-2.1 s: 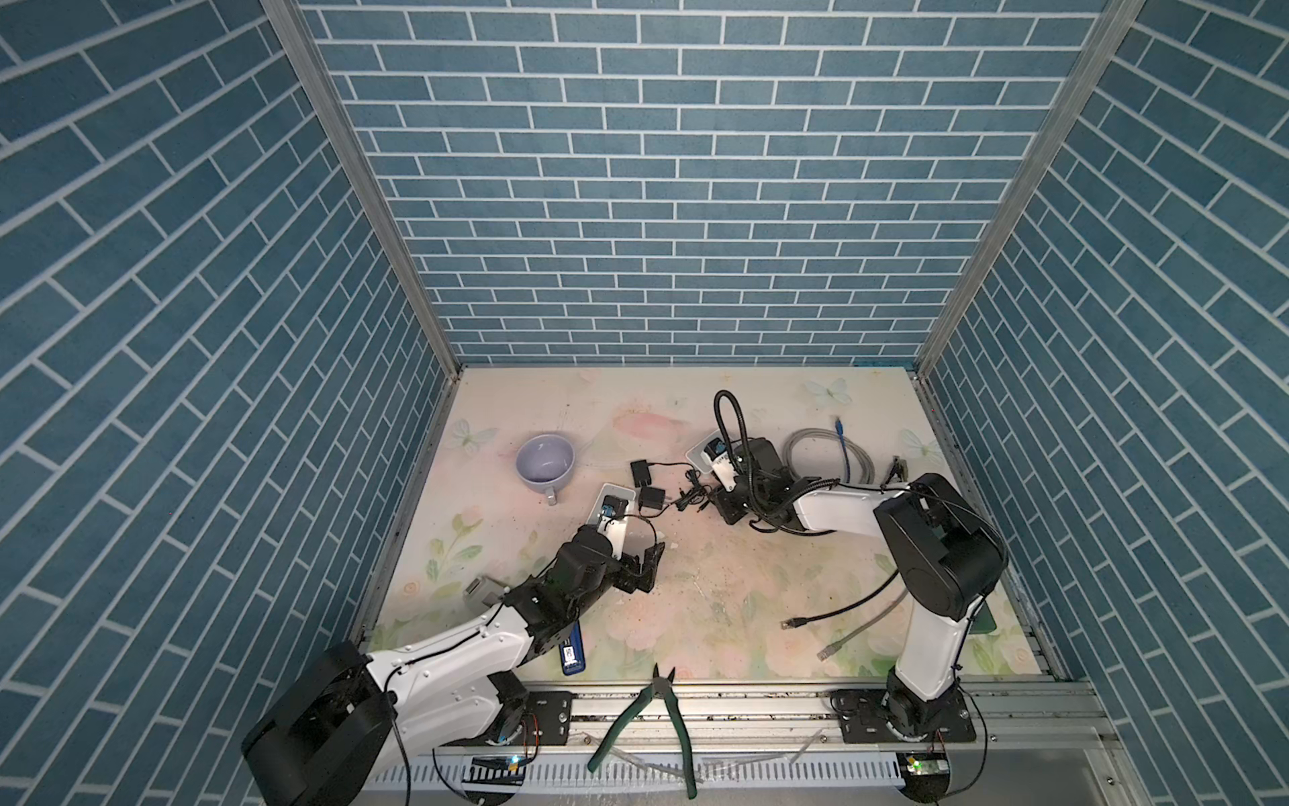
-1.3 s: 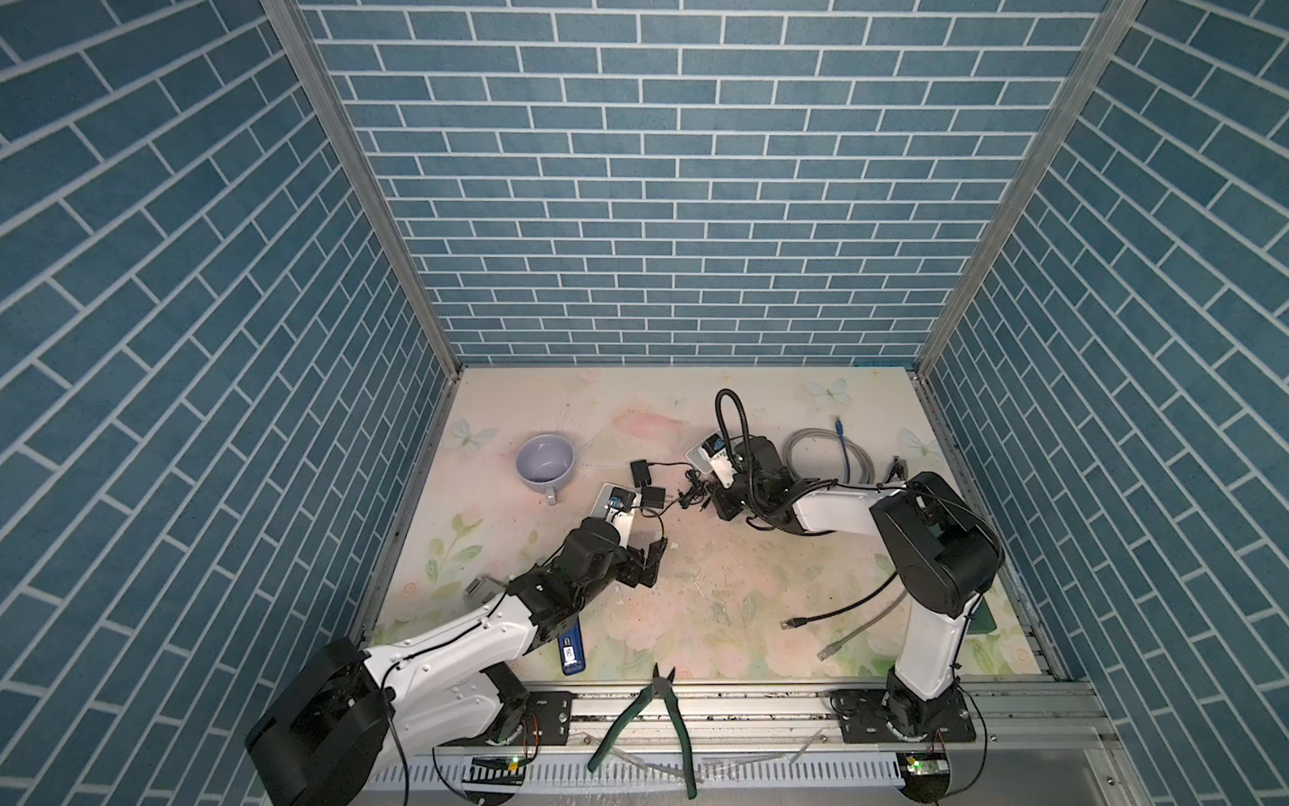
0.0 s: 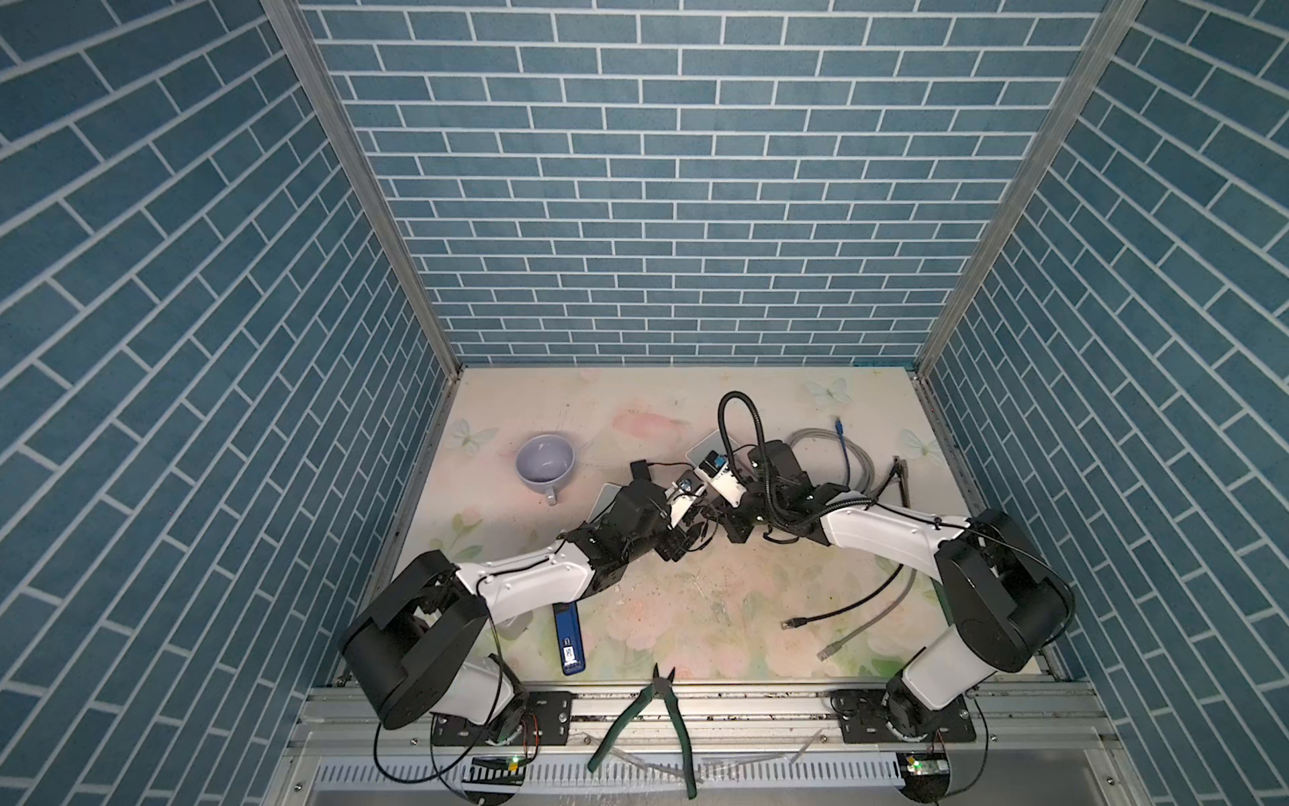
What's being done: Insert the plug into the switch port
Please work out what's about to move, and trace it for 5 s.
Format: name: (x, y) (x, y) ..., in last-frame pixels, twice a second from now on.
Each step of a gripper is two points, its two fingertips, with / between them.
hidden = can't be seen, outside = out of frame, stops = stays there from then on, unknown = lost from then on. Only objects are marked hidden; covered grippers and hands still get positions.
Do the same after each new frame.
robot's left gripper: (674, 495)/(702, 524) (680, 502)/(697, 521) (685, 494)/(710, 523) (689, 494)/(710, 521) (699, 502)/(709, 513) (703, 503)/(705, 507) (695, 507)/(698, 510) (691, 505)/(693, 507) (690, 504)/(693, 506) (689, 502)/(692, 505) (656, 484)/(692, 513)

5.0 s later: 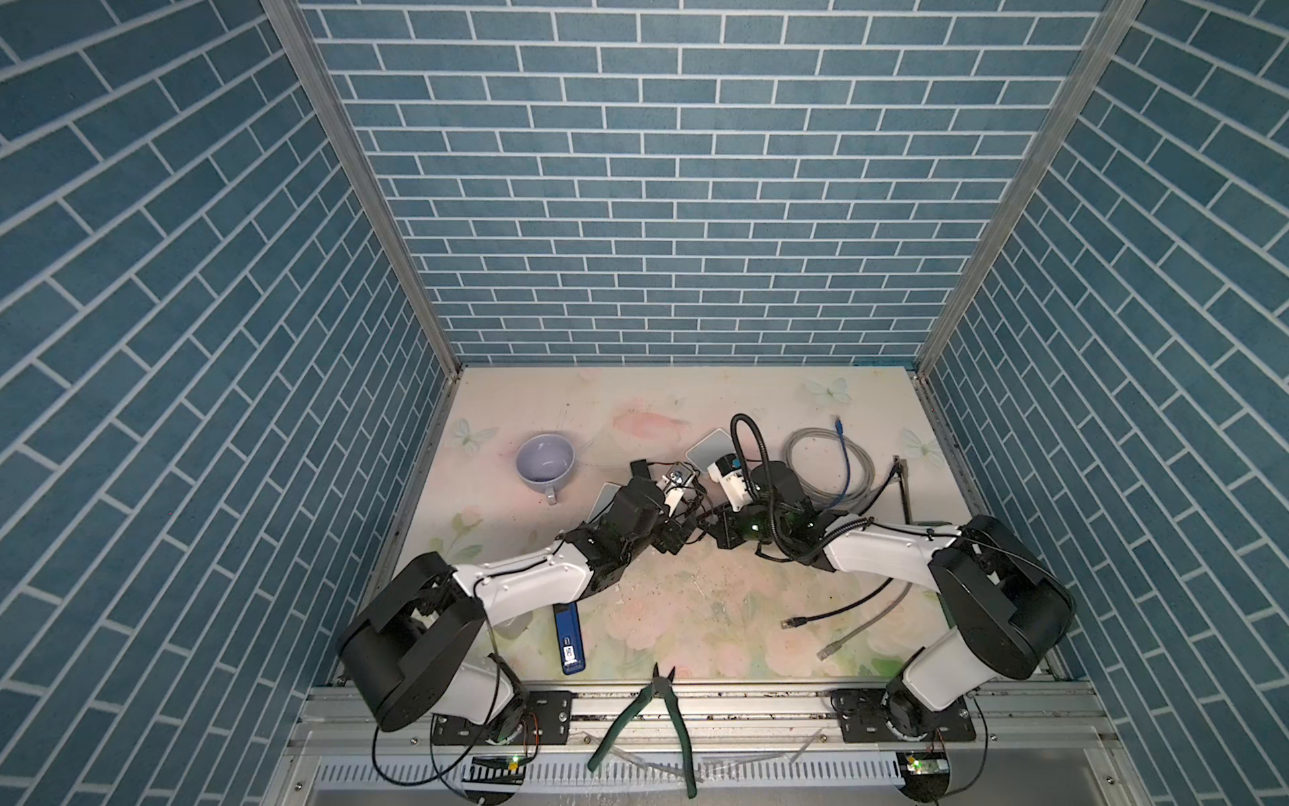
small white network switch: (610, 506) hidden (610, 514) (608, 516) (608, 516) (606, 516) (630, 512) (659, 525) (673, 534) stops
robot's left gripper: (656, 484)/(692, 513) (606, 495)/(652, 521) (581, 497)/(629, 513) (586, 504)/(630, 520) (594, 511)/(625, 523) (589, 517)/(621, 528) (611, 512)/(640, 532) (635, 511)/(659, 541) (657, 523)/(671, 561) (658, 530)/(668, 569) (660, 521)/(672, 558)
robot's right gripper: (697, 520)/(699, 520) (698, 514)/(700, 513) (705, 524)/(706, 523) (706, 525)/(708, 525) (707, 526)/(709, 525) (708, 523)/(710, 523) (709, 501)/(711, 501) (709, 488)/(711, 488) (708, 500)/(709, 500) (707, 502)/(707, 502) (708, 516)/(708, 516)

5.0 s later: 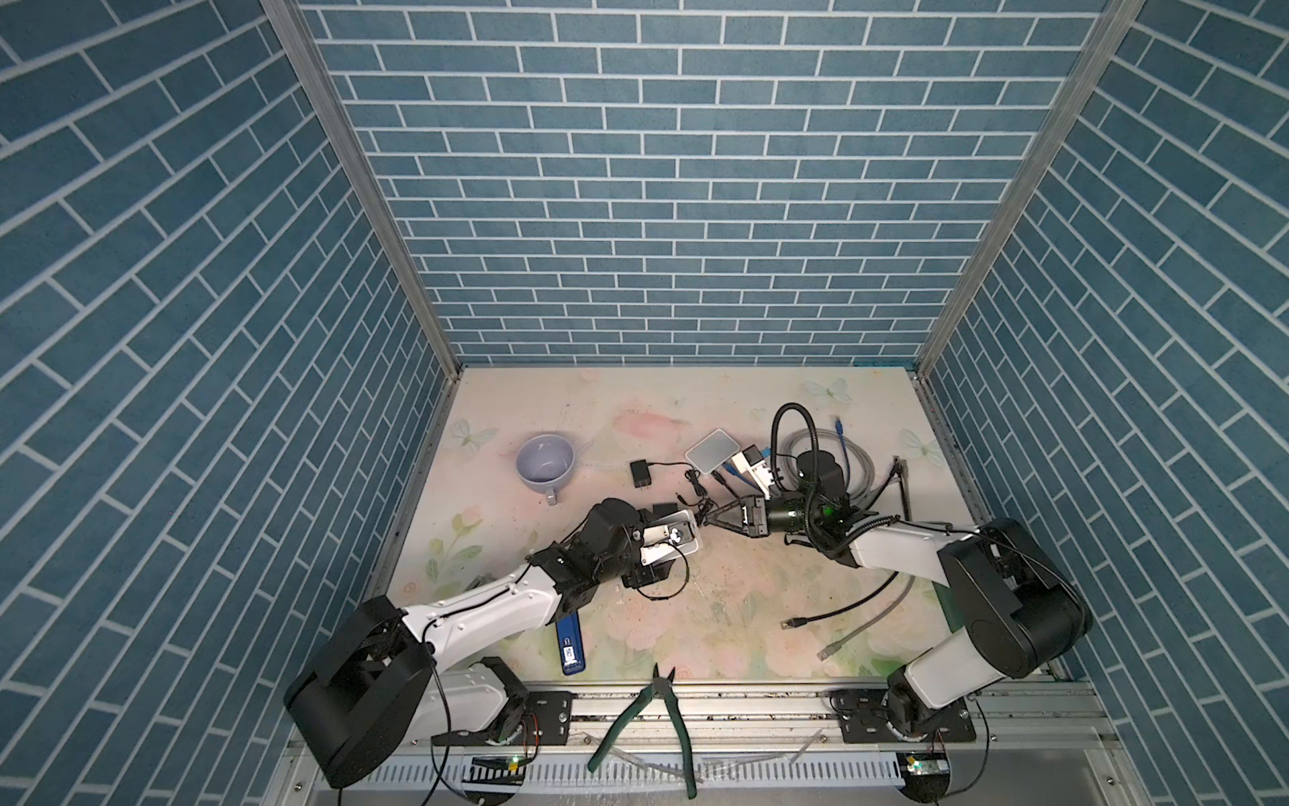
small white network switch: (677, 534) (679, 536) (679, 536) (674, 535) (670, 534) (667, 523) (667, 511) (669, 508) (668, 509) (667, 517) (670, 529)
robot's left gripper: (660, 521)/(672, 558) (663, 522)/(675, 560) (663, 523)/(675, 561) (660, 523)/(676, 560) (654, 524)/(672, 560) (649, 512)/(670, 545) (649, 501)/(673, 531) (651, 497)/(675, 527) (651, 498)/(675, 529) (648, 509)/(672, 540) (647, 520)/(674, 549)
robot's right gripper: (708, 516)/(708, 516) (704, 519)/(705, 519) (701, 519)/(701, 519) (696, 515)/(697, 515) (686, 515)/(687, 514) (679, 502)/(681, 501) (676, 487)/(677, 486) (678, 486)/(679, 485) (678, 493)/(679, 492) (677, 502)/(679, 500) (696, 519)/(705, 514)

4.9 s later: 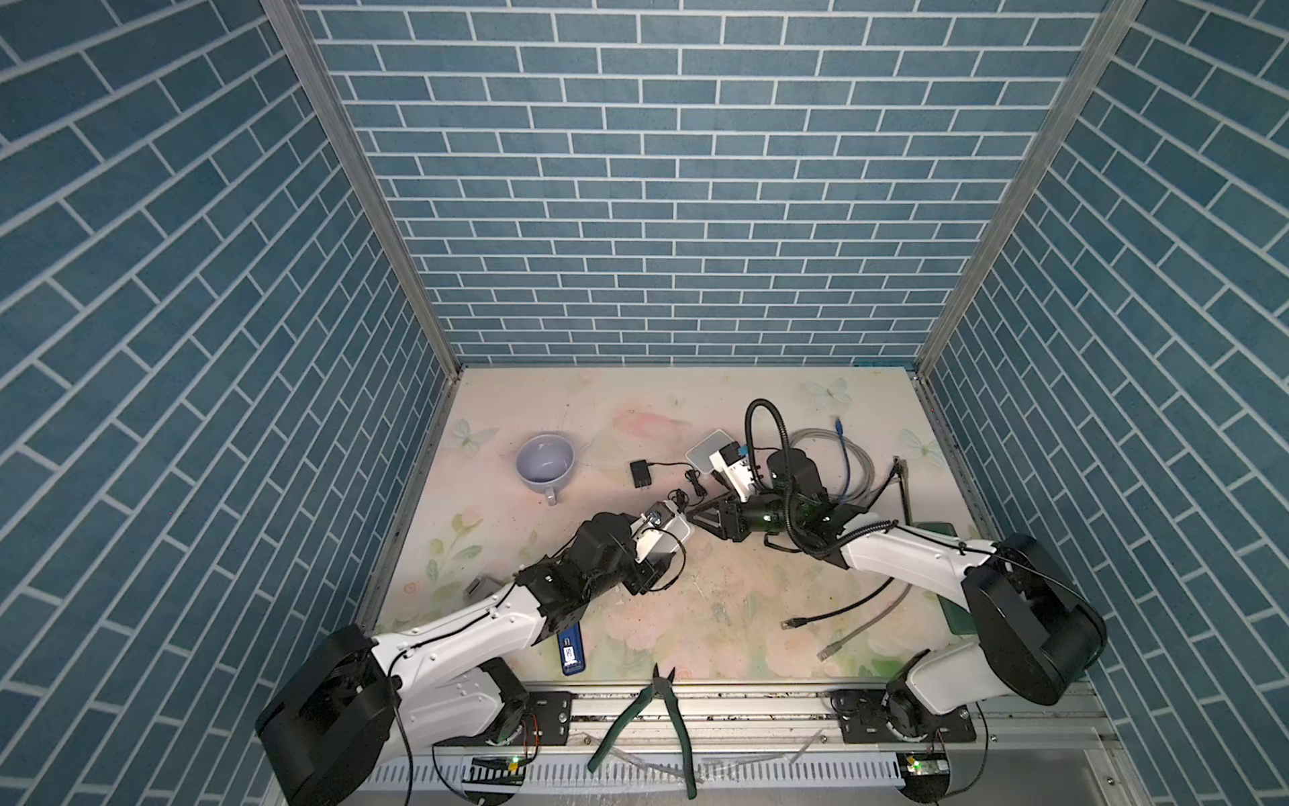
small white network switch: (669, 528) (677, 532) (678, 537) (680, 541) stops
black ethernet cable: (886, 578) (886, 578) (886, 578) (886, 578) (886, 578) (886, 578) (886, 578) (872, 568) (857, 558) (844, 549) (837, 546)
robot's left gripper: (647, 523)/(673, 553) (649, 527)/(678, 552) (652, 565)/(681, 587) (657, 554)/(687, 574) (646, 545)/(687, 575) (642, 527)/(686, 554) (640, 518)/(685, 542) (638, 514)/(684, 539) (639, 511)/(682, 544) (660, 523)/(686, 574) (693, 539)/(699, 588)
robot's right gripper: (688, 516)/(696, 511) (740, 498)/(763, 482) (765, 502)/(804, 478) (771, 522)/(803, 491) (784, 568)/(802, 530) (819, 613)/(820, 568) (819, 628)/(817, 594) (809, 612)/(809, 606) (789, 584)/(789, 582) (760, 561)/(760, 559) (753, 558)/(753, 556)

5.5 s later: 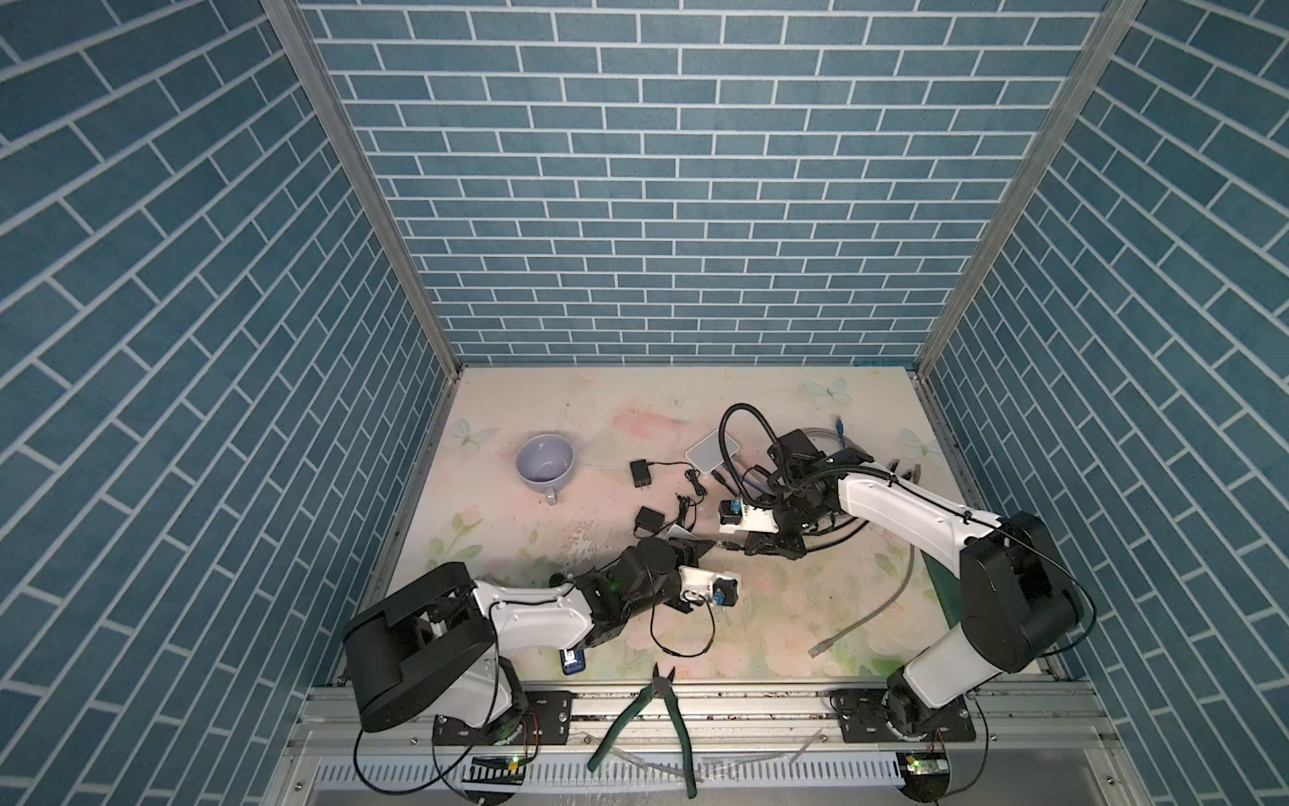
robot's left gripper: (714, 544)/(715, 574) (723, 540)/(724, 561) (723, 544)/(723, 551) (715, 534)/(716, 541) (709, 539)/(711, 546) (709, 545)/(711, 552) (707, 548)/(709, 555) (710, 553)/(712, 560) (710, 552)/(712, 560) (700, 528)/(714, 566) (668, 515)/(698, 552)
robot's right gripper: (748, 554)/(748, 552) (749, 556)/(749, 554) (747, 554)/(746, 553) (741, 549)/(740, 538) (736, 546)/(735, 526) (721, 547)/(720, 530) (722, 555)/(721, 539) stops

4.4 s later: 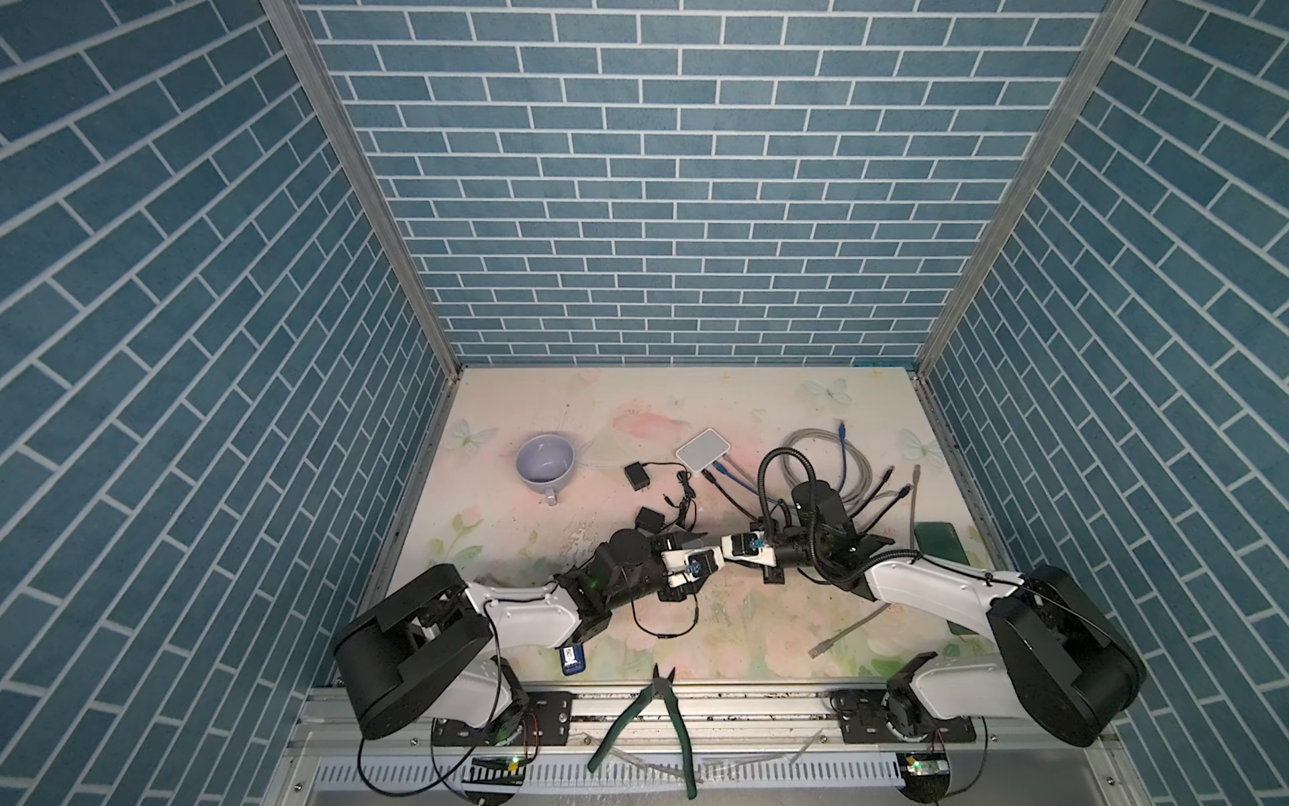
robot's left gripper: (706, 535)/(714, 566) (676, 508)/(704, 546) (647, 532)/(684, 558) (650, 538)/(689, 559) (653, 537)/(691, 551) (662, 541)/(695, 553) (663, 539)/(693, 549) (664, 537)/(693, 547) (665, 538)/(694, 548) stops

